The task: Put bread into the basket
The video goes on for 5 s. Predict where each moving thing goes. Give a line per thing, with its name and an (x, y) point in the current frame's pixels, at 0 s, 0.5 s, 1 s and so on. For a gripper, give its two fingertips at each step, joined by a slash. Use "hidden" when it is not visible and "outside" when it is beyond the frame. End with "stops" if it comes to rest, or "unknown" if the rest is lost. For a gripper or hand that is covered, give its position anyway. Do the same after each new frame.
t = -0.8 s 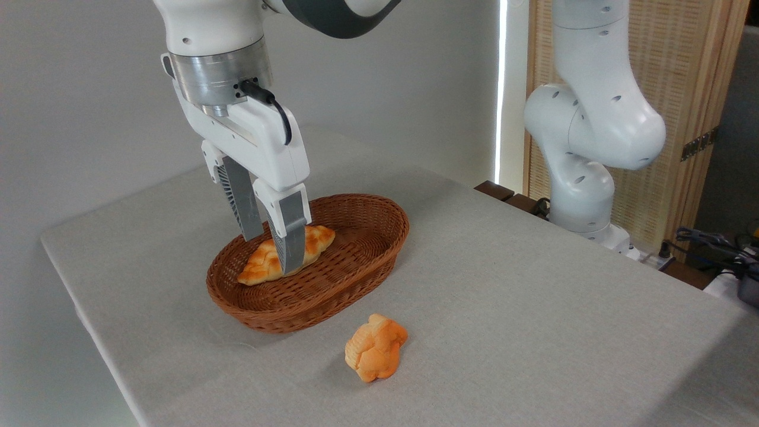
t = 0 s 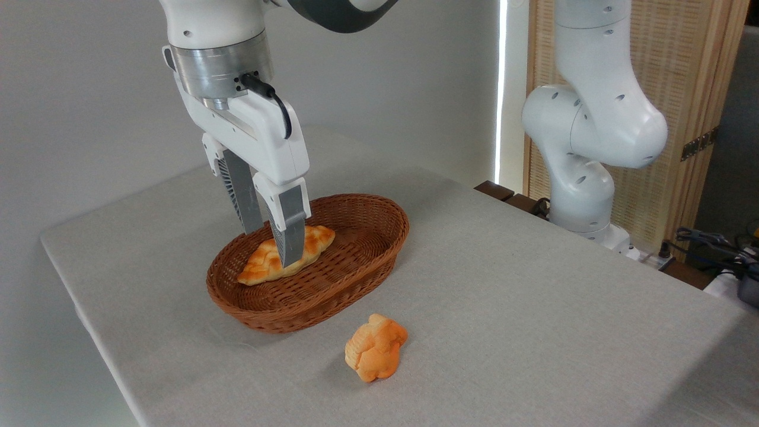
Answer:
robot gripper: (254, 231)/(293, 264) (256, 231)/(294, 264) (260, 228)/(298, 261) (272, 219)/(307, 250) (272, 220)/(307, 250) (273, 222)/(309, 252) (275, 223)/(310, 254) (298, 231)/(334, 261) (339, 249)/(377, 279) (355, 297)/(395, 329) (355, 326)/(392, 357)

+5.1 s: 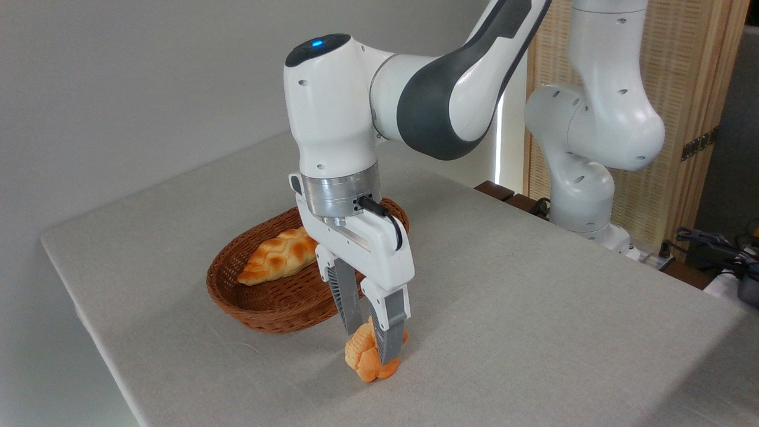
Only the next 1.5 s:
round orange bread roll: (376, 348) (368, 344) (280, 266) (294, 285)
robot gripper: (353, 331)/(390, 362) (353, 330)/(376, 352) (267, 251)/(286, 275) (275, 257)/(300, 281)

